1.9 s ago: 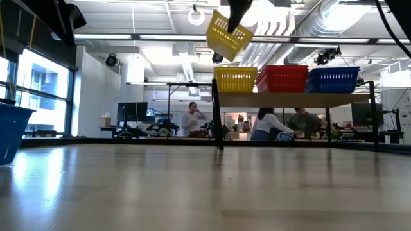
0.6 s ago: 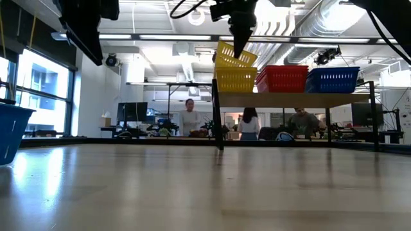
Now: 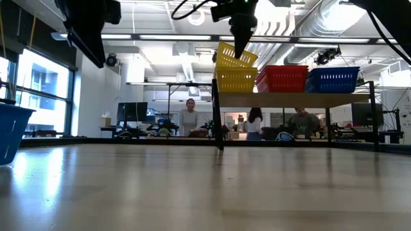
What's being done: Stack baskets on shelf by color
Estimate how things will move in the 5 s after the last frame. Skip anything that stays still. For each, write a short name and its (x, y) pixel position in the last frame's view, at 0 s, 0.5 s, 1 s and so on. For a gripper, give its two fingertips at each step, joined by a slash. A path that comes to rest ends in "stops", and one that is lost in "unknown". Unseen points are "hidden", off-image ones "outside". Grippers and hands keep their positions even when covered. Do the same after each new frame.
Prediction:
yellow plastic basket: (235, 60) (235, 60) (235, 64) (235, 70) (236, 79) stops
robot's left gripper: (100, 62)/(102, 58) (101, 63)/(103, 59) (101, 63)/(102, 59) (101, 63)/(102, 59) (93, 59)/(94, 51) (36, 63)/(37, 52) outside outside outside outside outside
robot's right gripper: (237, 58)/(237, 58) (237, 58)/(237, 58) (237, 58)/(237, 58) (236, 51)/(236, 51) (236, 33)/(237, 36) (233, 15)/(235, 20) outside outside outside outside outside

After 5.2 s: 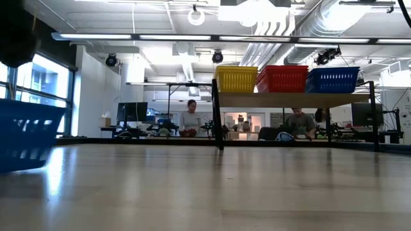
blue plastic basket: (16, 135) (97, 69) (167, 33) (189, 25) (195, 26) (201, 27) (212, 30) (227, 30) (238, 26) (278, 29) (313, 36)
robot's left gripper: outside (93, 80)/(94, 80) (164, 46)/(165, 46) (183, 28)/(184, 28) (184, 25)/(184, 25) (180, 27)/(184, 23) (177, 29)/(187, 16) (178, 31)/(187, 18) (169, 19)/(176, 7) (163, 16)/(169, 5) (162, 21)/(168, 12)
robot's right gripper: outside outside outside outside (216, 0)/(213, 10) (219, 12)/(219, 12) (235, 11)/(235, 11) outside outside (289, 22)/(289, 22) (334, 32)/(334, 32)

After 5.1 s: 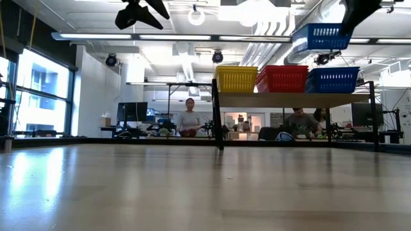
blue plastic basket: (322, 39) (328, 48) (325, 59) (327, 65) (330, 70) (332, 75) (332, 77) stops
robot's left gripper: (162, 23)/(168, 14) (161, 25)/(167, 17) (159, 30)/(165, 22) (158, 31)/(164, 24) (158, 31)/(165, 24) (158, 31)/(165, 24) (159, 31)/(165, 24) (159, 31)/(165, 24) (154, 19)/(157, 10) (133, 17)/(131, 3) (114, 30)/(106, 17)
robot's right gripper: (340, 36)/(340, 36) (349, 44)/(349, 44) (341, 54)/(341, 54) (339, 61)/(339, 61) (342, 62)/(340, 61) (341, 42)/(340, 43) (357, 67)/(356, 68) (352, 71)/(352, 71) (350, 59)/(352, 62) outside outside

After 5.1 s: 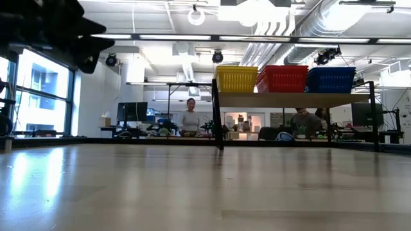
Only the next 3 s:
robot's left gripper: (113, 35)/(105, 23) (113, 71)/(108, 64) (115, 74)/(112, 66) stops
robot's right gripper: outside outside (321, 25)/(317, 32) (318, 54)/(314, 60) stops

